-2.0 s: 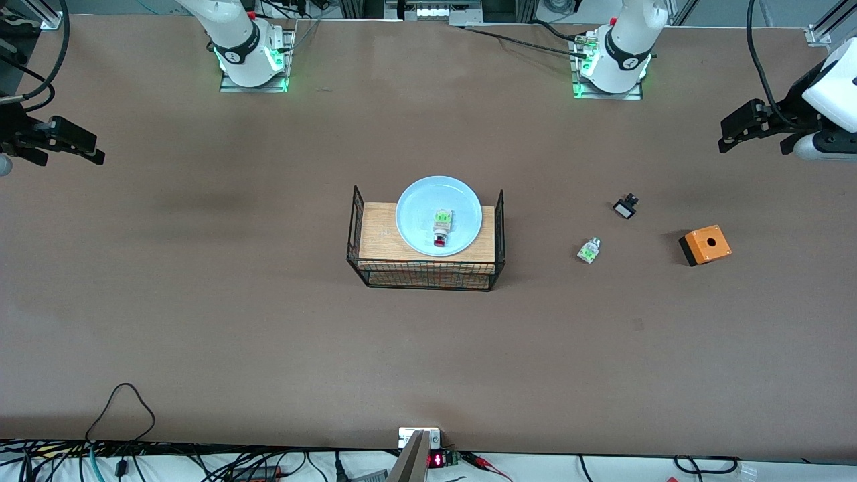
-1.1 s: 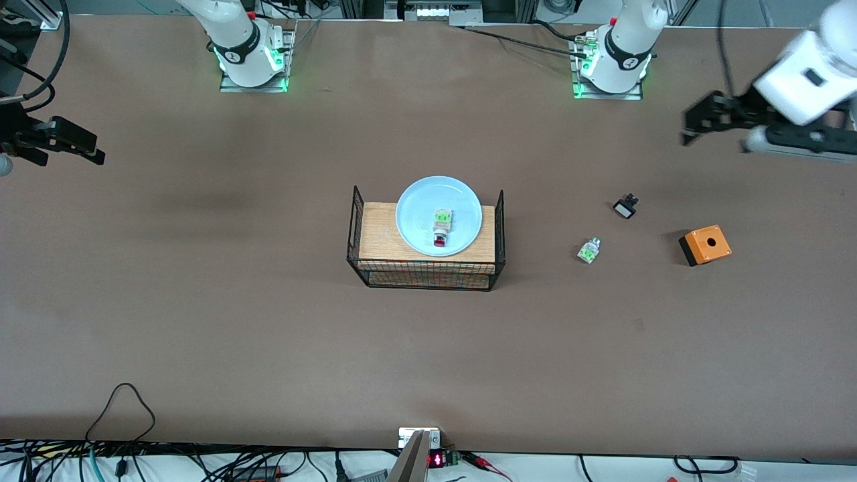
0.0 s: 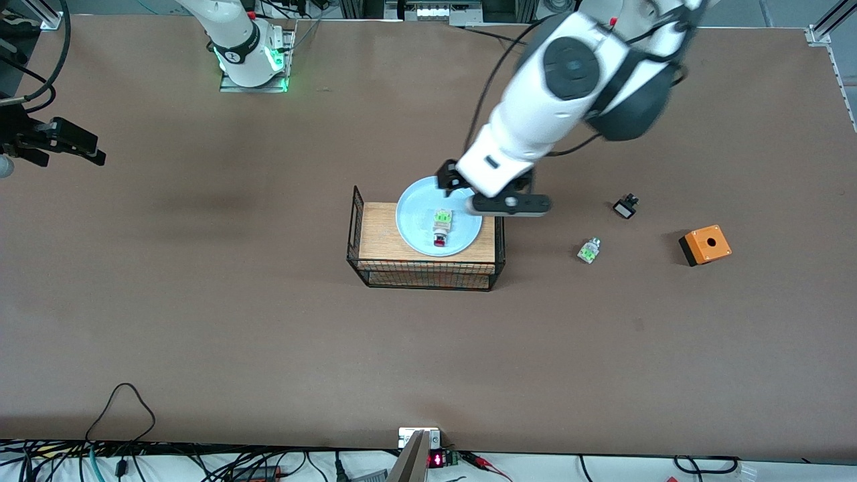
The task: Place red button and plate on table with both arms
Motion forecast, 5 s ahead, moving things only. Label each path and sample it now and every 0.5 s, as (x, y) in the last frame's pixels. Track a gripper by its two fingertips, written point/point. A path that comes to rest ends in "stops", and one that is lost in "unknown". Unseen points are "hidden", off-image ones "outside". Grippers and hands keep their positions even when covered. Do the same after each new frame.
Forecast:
red push button with green and white body: (442, 228) (442, 228) (442, 228) (441, 225) hidden hidden hidden hidden hidden hidden (631, 270)
robot's left gripper: (447, 193)/(492, 194) (423, 211)/(465, 212) (417, 221)/(456, 223) (428, 221)/(445, 222) (451, 200)/(471, 200) (569, 201)/(592, 203) (631, 221)/(651, 225) (637, 250)/(655, 255) (626, 263)/(641, 269) (621, 262)/(652, 273) (640, 225)/(684, 238)

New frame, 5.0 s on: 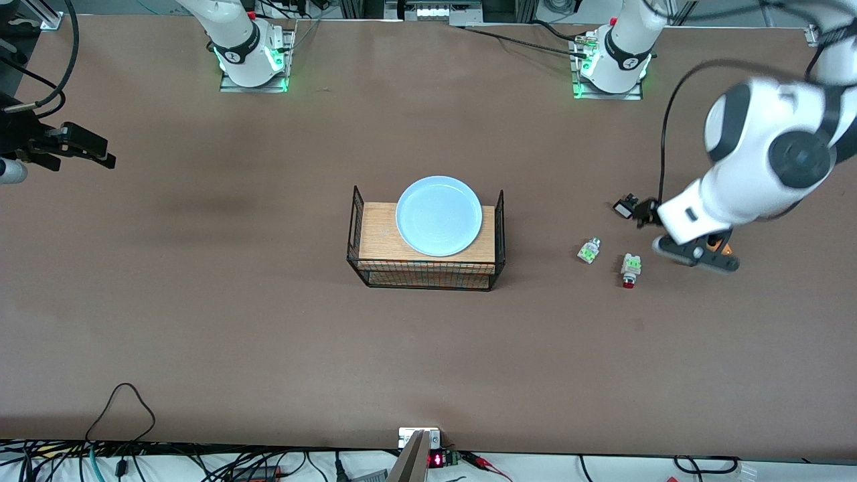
robot's left gripper: (640, 224)/(684, 238) (691, 182)/(745, 190) (708, 183)/(762, 188) (706, 183)/(761, 188) stops
robot's right gripper: (61, 166)/(112, 164) (138, 159)/(186, 166) (224, 155)/(271, 164) (320, 153)/(359, 176) (380, 183)/(408, 212) (401, 187)/(426, 216) (399, 184)/(423, 212) (407, 194)/(415, 203) (407, 194)/(411, 199) (410, 194)/(411, 195) (412, 186)/(413, 187)

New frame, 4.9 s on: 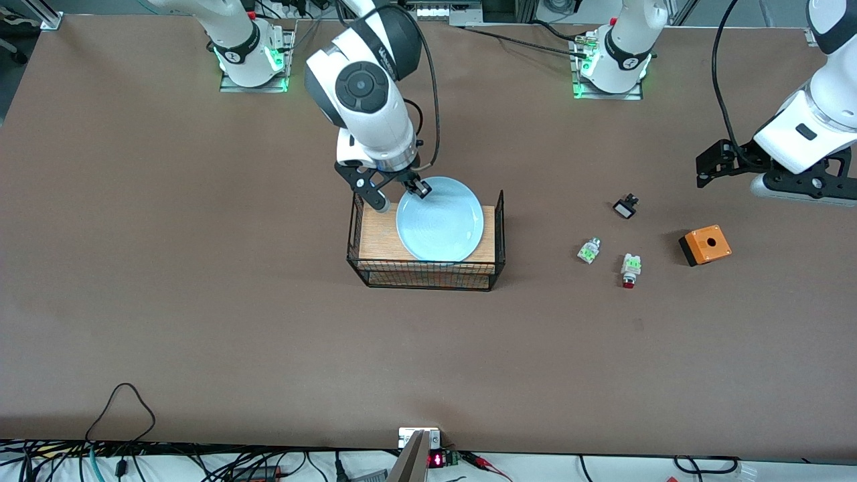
light blue plate: (439, 220) (443, 193) (360, 204) (307, 208) (255, 212) (226, 217) (232, 221) stops
robot's right gripper: (412, 188)/(412, 189) (411, 160)/(412, 161) (324, 170)/(325, 171) (199, 199)/(200, 199) (172, 204)/(173, 204) (182, 214)/(183, 214) (192, 222)/(193, 221) (187, 222)/(201, 222) (159, 217)/(198, 216) (116, 198)/(162, 198) (41, 184)/(96, 187)

